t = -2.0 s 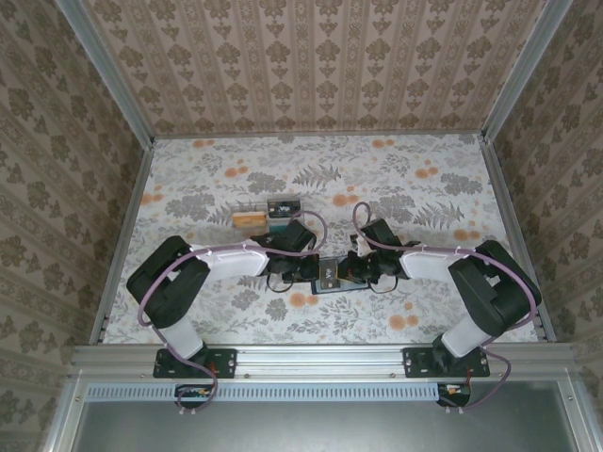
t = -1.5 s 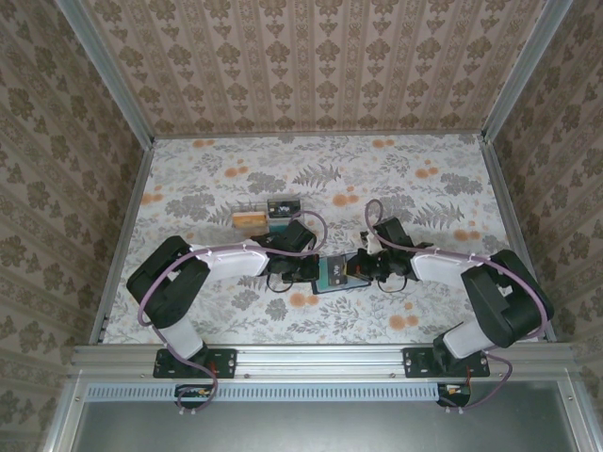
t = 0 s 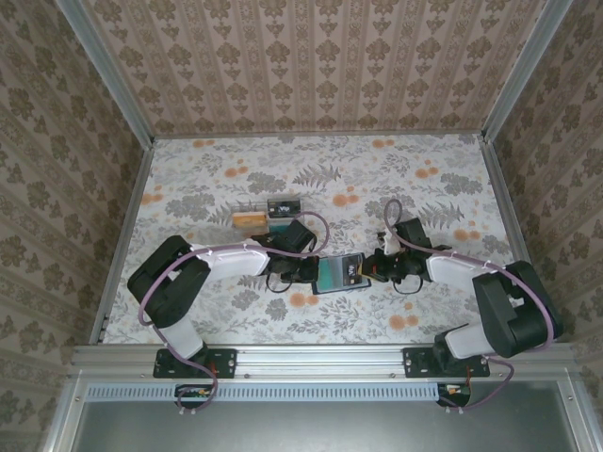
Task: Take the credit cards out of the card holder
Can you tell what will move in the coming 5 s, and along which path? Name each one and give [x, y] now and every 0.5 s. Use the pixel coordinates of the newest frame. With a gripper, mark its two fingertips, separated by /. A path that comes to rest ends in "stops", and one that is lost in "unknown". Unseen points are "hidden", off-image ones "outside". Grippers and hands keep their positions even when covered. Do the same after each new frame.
black VIP card: [352, 270] [357, 266] [345, 250] [332, 234] [325, 232] [320, 233] [315, 234] [293, 218] hidden hidden hidden
robot's left gripper: [313, 277]/[313, 277] [313, 277]/[313, 277] [306, 266]/[314, 266] [306, 240]/[313, 237] [312, 233]/[316, 230] [315, 230]/[316, 230] [308, 230]/[308, 230] [278, 217]/[279, 217] [284, 214]/[284, 214] stops
robot's right gripper: [360, 272]/[360, 272] [362, 268]/[363, 268] [363, 260]/[363, 261] [343, 237]/[343, 237] [333, 236]/[333, 237] [332, 236]/[332, 236] [325, 234]/[341, 239] [333, 233]/[353, 236] [338, 224]/[359, 228] [338, 219]/[359, 224] [337, 219]/[358, 225]

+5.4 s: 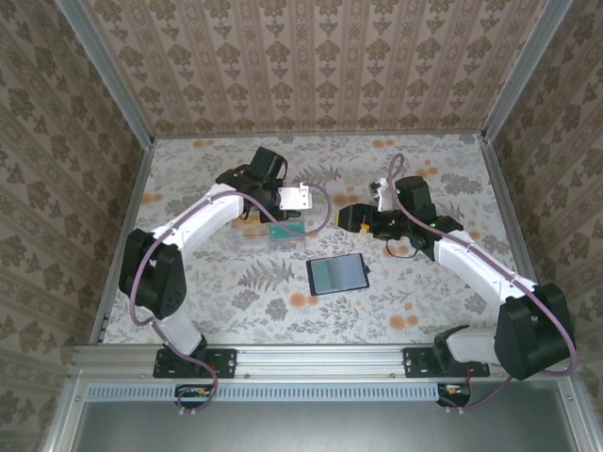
robot's left gripper: [286, 208]/[286, 209] [285, 209]/[286, 213] [285, 205]/[285, 209] [282, 203]/[282, 207] [282, 201]/[283, 207] [281, 193]/[283, 202] [249, 172]/[273, 200] [204, 193]/[238, 196] [259, 250]/[277, 247] [292, 267]/[306, 264] [305, 276]/[317, 272]
robot's right gripper: [336, 219]/[357, 225] [335, 219]/[355, 225] [334, 219]/[354, 226] [333, 219]/[353, 226] [333, 219]/[353, 226] [333, 218]/[352, 225] [332, 225]/[354, 230] [338, 244]/[355, 244] [357, 276]/[363, 276] [349, 281]/[353, 281] [349, 281]/[354, 281]

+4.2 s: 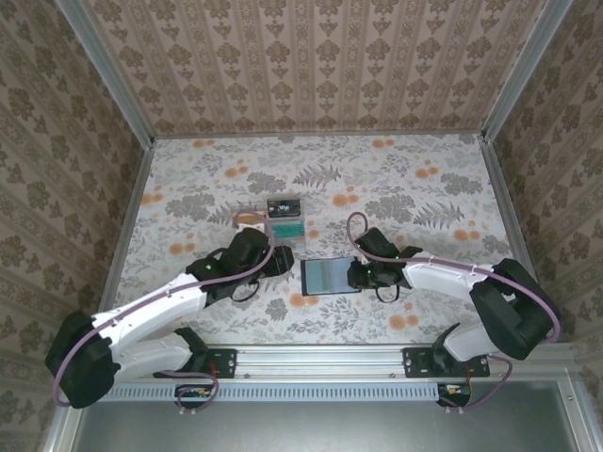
robot's left gripper: [272, 258]/[289, 255] [300, 273]/[312, 270] [306, 277]/[317, 274] [305, 280]/[316, 277] [312, 278]/[327, 273] [321, 275]/[338, 271] [340, 264]/[355, 261] [327, 264]/[339, 261] [306, 271]/[306, 271] [306, 276]/[307, 276] [308, 277]/[308, 277]
robot's right gripper: [351, 280]/[357, 280] [349, 281]/[354, 281] [349, 281]/[354, 281] [349, 281]/[354, 282] [350, 281]/[354, 282] [350, 281]/[356, 281] [361, 277]/[370, 278] [363, 275]/[372, 277] [337, 272]/[340, 273] [331, 276]/[334, 278] [328, 276]/[332, 278]

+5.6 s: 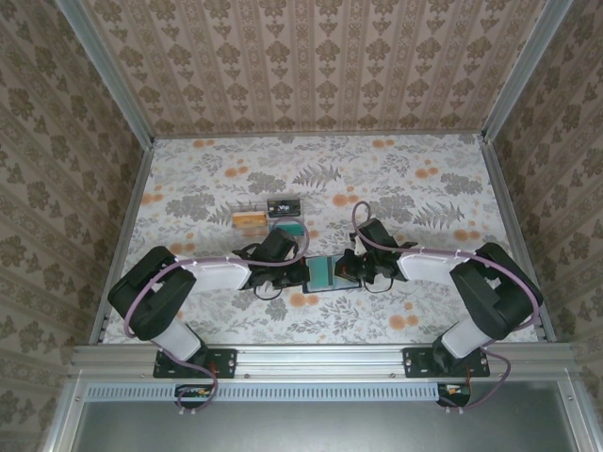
teal card: [322, 272] [322, 272] [322, 272] [330, 269] [338, 266] [346, 264] [339, 247] [333, 237] [329, 237] [325, 237] [301, 236]
robot's left gripper: [307, 277]/[307, 277] [307, 278]/[307, 278] [308, 277]/[308, 277] [309, 277]/[309, 277] [309, 277]/[309, 277] [309, 277]/[309, 277] [301, 246]/[311, 243] [312, 236]/[318, 233] [316, 238]/[319, 236] [317, 237]/[317, 237] [295, 235]/[295, 235]
robot's right gripper: [335, 273]/[335, 273] [333, 272]/[338, 274] [330, 275]/[333, 276] [337, 271]/[337, 272] [346, 270]/[346, 270] [353, 265]/[354, 265] [348, 249]/[348, 249] [336, 241]/[336, 241] [334, 240]/[334, 240] [330, 241]/[335, 243] [332, 245]/[350, 249]

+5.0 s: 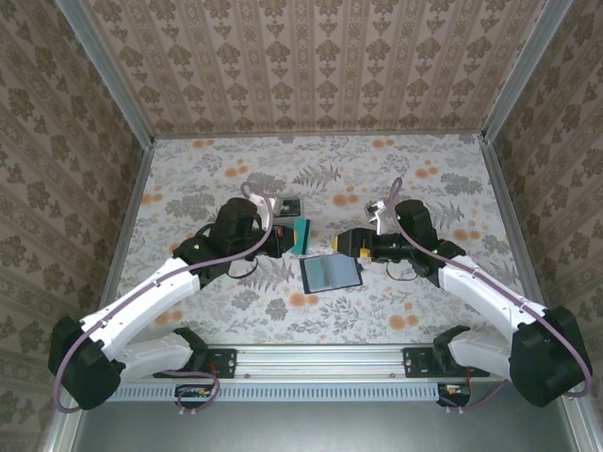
teal card: [301, 236] [291, 227] hidden hidden hidden hidden [288, 229] stops
robot's left gripper: [295, 235]/[295, 235] [279, 235]/[279, 235] [286, 236]/[286, 236] [285, 231]/[285, 231] [285, 231]/[285, 231] [287, 228]/[288, 233] [285, 220]/[285, 229] [284, 218]/[285, 226] [272, 197]/[287, 229] [220, 205]/[256, 211] [238, 236]/[259, 231]
robot's right gripper: [332, 244]/[350, 249] [337, 244]/[357, 247] [339, 242]/[360, 245] [339, 241]/[360, 243] [339, 240]/[361, 243] [340, 240]/[361, 243] [340, 240]/[361, 242] [339, 240]/[361, 242] [337, 243]/[359, 247] [333, 250]/[352, 251] [348, 262]/[356, 262]

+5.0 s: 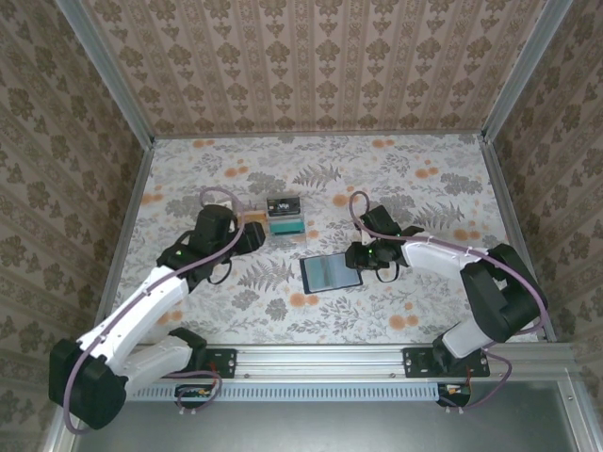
robot's left gripper: [237, 236]/[258, 231] [277, 261]/[292, 258] [299, 271]/[310, 268] [300, 275]/[310, 273] [301, 276]/[311, 274] [316, 271]/[327, 268] [330, 268]/[341, 266] [335, 269]/[346, 267] [306, 266]/[306, 266] [301, 276]/[301, 276] [303, 278]/[303, 278]
robot's right gripper: [348, 262]/[356, 262] [345, 272]/[351, 272] [345, 272]/[351, 273] [345, 272]/[351, 273] [345, 272]/[351, 273] [345, 272]/[351, 273] [349, 271]/[356, 272] [358, 257]/[366, 259] [338, 267]/[342, 267] [327, 274]/[330, 275] [323, 277]/[327, 278]

